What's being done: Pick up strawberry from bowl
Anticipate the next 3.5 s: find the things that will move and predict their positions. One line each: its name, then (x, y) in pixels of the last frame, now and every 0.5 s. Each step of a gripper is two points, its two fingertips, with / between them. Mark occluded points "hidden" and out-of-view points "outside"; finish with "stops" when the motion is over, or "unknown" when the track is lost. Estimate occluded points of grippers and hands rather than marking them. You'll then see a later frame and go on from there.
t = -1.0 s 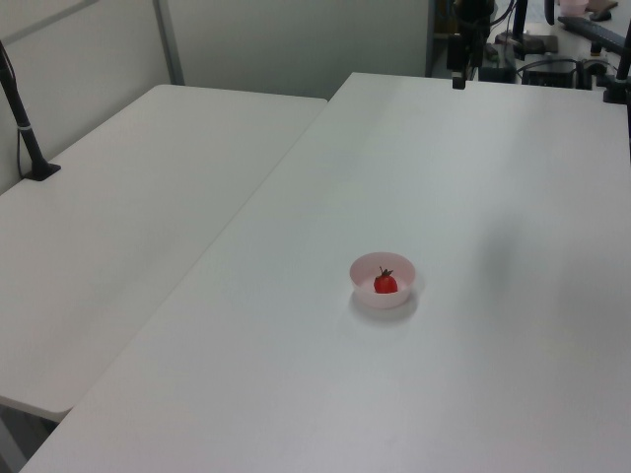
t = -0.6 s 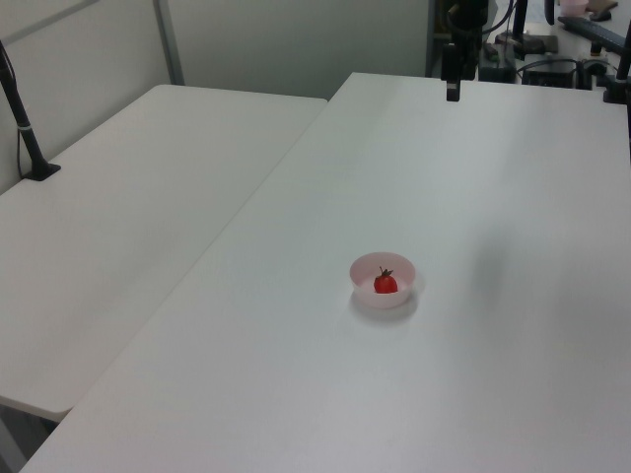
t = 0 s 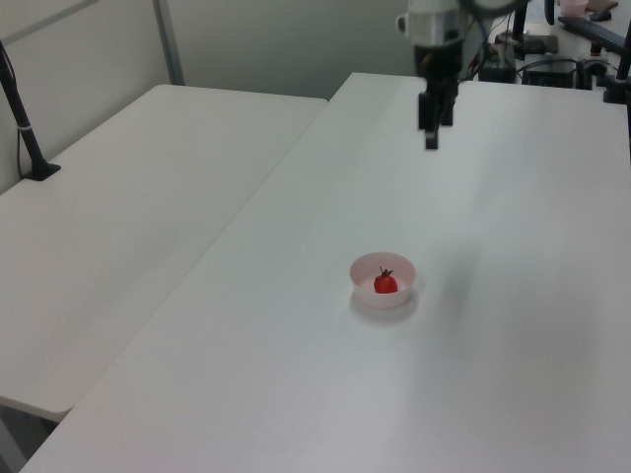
red strawberry: (385, 284) (385, 284) (385, 284) (388, 284) (390, 279) (381, 238) (398, 193) (415, 193)
gripper: (448, 127)/(434, 148) (413, 189)/(391, 209) (400, 245)/(379, 266) (398, 269)/(377, 289) (394, 280)/(381, 293) (381, 235)/(368, 247) (397, 188)/(388, 199) (420, 186)/(413, 198)

